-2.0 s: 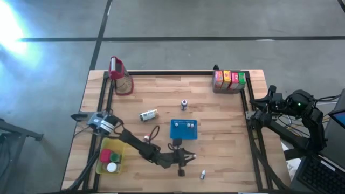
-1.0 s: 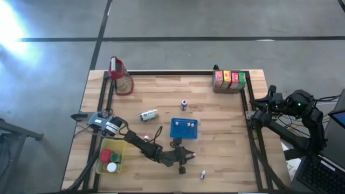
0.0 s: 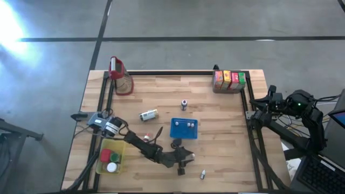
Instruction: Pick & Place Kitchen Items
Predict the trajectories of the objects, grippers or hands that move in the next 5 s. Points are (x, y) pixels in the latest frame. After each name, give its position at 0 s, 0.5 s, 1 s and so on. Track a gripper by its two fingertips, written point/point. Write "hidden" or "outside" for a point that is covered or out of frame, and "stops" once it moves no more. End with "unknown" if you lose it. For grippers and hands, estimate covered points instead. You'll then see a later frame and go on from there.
red and white capped spice bottle: (145, 143) (145, 143) hidden hidden hidden (145, 143) (145, 143) (145, 143) (145, 143) (144, 144) (160, 145)
robot's left gripper: (193, 152)/(194, 158) (195, 155)/(195, 162) (185, 149)/(185, 156) (149, 134)/(155, 138) (138, 133)/(144, 136) (139, 133)/(146, 136) (142, 139)/(149, 141) (142, 140)/(149, 142) (143, 141)/(147, 142) (143, 141)/(148, 143) (165, 142)/(168, 146)

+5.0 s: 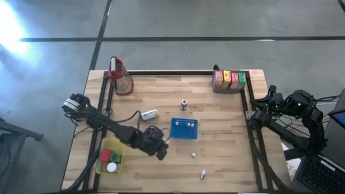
red and white capped spice bottle: (160, 145) (173, 149) (175, 151) (177, 152) stops
robot's left gripper: (165, 142)/(168, 146) (176, 144)/(178, 150) (179, 150)/(181, 156) (180, 150)/(182, 156) (180, 149)/(182, 156) (180, 147)/(182, 156) (167, 132)/(170, 140) (150, 118)/(153, 125) stops

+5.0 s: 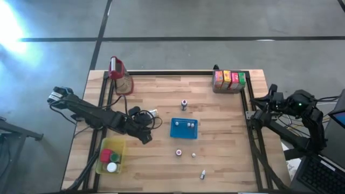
robot's right gripper: (249, 100)/(249, 100) (250, 99)/(250, 99) (248, 100)/(248, 100) (233, 91)/(233, 91) (212, 85)/(212, 85) (198, 107)/(198, 107) (200, 129)/(200, 129) (203, 142)/(203, 142) (203, 153)/(203, 152) (197, 158)/(197, 151) (195, 157)/(195, 151)

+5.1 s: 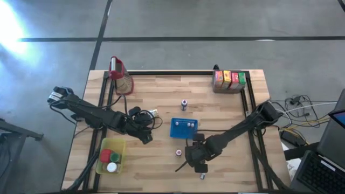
robot's right gripper: (194, 158)/(194, 151) (194, 157)/(194, 152) (193, 156)/(193, 153) (193, 156)/(193, 154) (193, 156)/(193, 154) (188, 141)/(188, 139) (180, 125)/(181, 124) stops

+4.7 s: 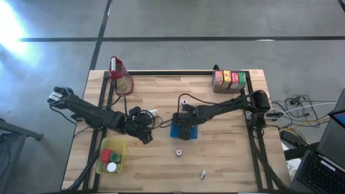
robot's right gripper: (180, 124)/(180, 122) (180, 125)/(180, 123) (179, 125)/(179, 123) (179, 125)/(180, 122) (183, 125)/(183, 123) (195, 150)/(195, 150) (205, 166)/(205, 166) (204, 169)/(201, 167) (208, 171)/(202, 168) (211, 168)/(208, 166) (215, 165)/(213, 163)

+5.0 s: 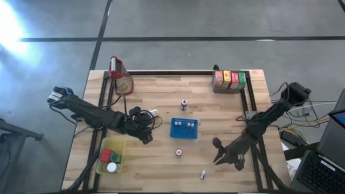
robot's right gripper: (215, 165)/(213, 163) (217, 165)/(213, 161) (212, 168)/(207, 164) (208, 168)/(205, 165) (206, 171)/(201, 167) (206, 169)/(203, 167) (206, 170)/(202, 167) (204, 175)/(199, 171) (203, 177)/(200, 175) (202, 177)/(197, 173) (201, 176)/(198, 174)

